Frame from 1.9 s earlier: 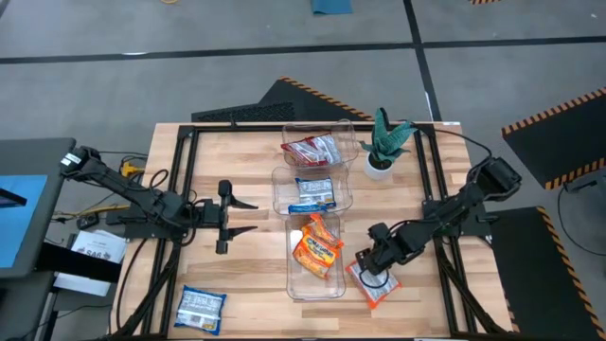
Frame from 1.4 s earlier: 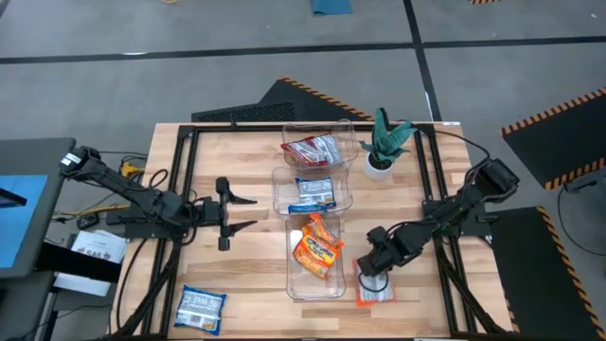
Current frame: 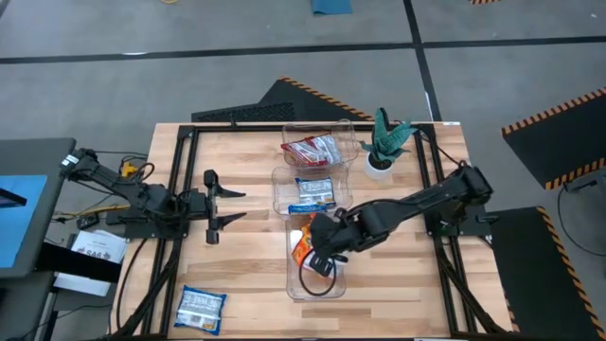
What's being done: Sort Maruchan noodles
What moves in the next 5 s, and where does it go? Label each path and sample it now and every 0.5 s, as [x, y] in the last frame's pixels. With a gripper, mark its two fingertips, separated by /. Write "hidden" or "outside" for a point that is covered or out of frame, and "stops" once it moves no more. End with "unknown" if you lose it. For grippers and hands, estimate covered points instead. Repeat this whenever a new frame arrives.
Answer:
orange Maruchan noodle packet: [318, 260] [315, 272] [314, 276] stops
blue Maruchan noodle packet: [200, 310] [200, 310] [200, 310] [200, 310] [200, 310] [200, 310] [200, 310] [200, 310] [200, 310] [201, 309] [212, 296]
robot's left gripper: [245, 195]/[246, 212] [241, 192]/[242, 209] [242, 201]/[241, 218] [241, 201]/[240, 218] [242, 198]/[242, 214] [247, 233]/[241, 249] [230, 280]/[223, 296] [214, 292]/[207, 307] [194, 316]/[193, 321] [198, 318]/[198, 318] [211, 299]/[211, 299]
robot's right gripper: [318, 247]/[318, 246] [316, 248]/[321, 238] [371, 221]/[380, 209] [348, 233]/[352, 222] [334, 214]/[336, 200] [334, 213]/[336, 199] [334, 214]/[336, 200] [334, 214]/[336, 201] [334, 214]/[336, 201] [333, 212]/[336, 198] [333, 209]/[336, 196]

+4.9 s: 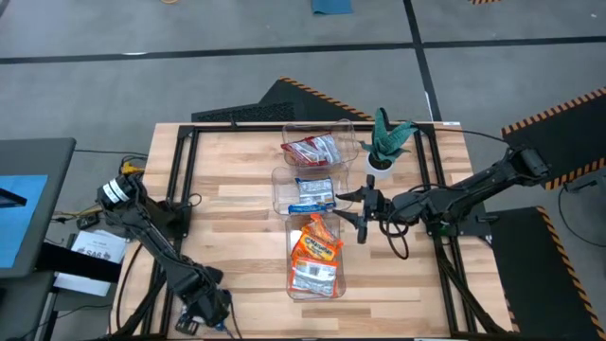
blue Maruchan noodle packet: [205, 309] [230, 261] [237, 238] [232, 230] [229, 224] [229, 221] [234, 206] [239, 191] [261, 190] [287, 191] [312, 193]
robot's left gripper: [203, 308]/[203, 308] [232, 261]/[232, 261] [234, 229]/[234, 229] [240, 239]/[238, 245] [239, 228]/[231, 244] [231, 222]/[225, 237] [236, 218]/[235, 218] [235, 202]/[235, 202] [254, 190]/[254, 190] [295, 194]/[295, 194] [308, 200]/[308, 200]

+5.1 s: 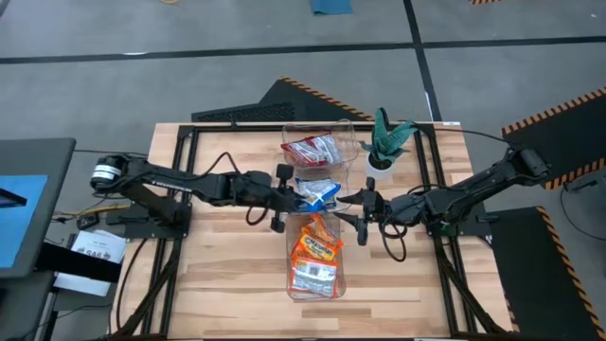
blue Maruchan noodle packet: [317, 193] [308, 194] [300, 194] [291, 195] stops
robot's left gripper: [309, 199]/[309, 199] [300, 190]/[300, 190] [299, 176]/[301, 190] [270, 172]/[272, 194] [240, 189]/[239, 205] [234, 204]/[234, 204] [233, 203]/[233, 203] [232, 202]/[232, 202] [233, 202]/[233, 202] stops
robot's right gripper: [334, 212]/[337, 199] [334, 212]/[337, 199] [334, 212]/[337, 199] [334, 212]/[337, 199] [334, 212]/[337, 199] [334, 212]/[337, 199] [334, 212]/[337, 200] [355, 204]/[355, 204] [361, 190]/[361, 190] [369, 201]/[369, 200] [374, 202]/[374, 201]

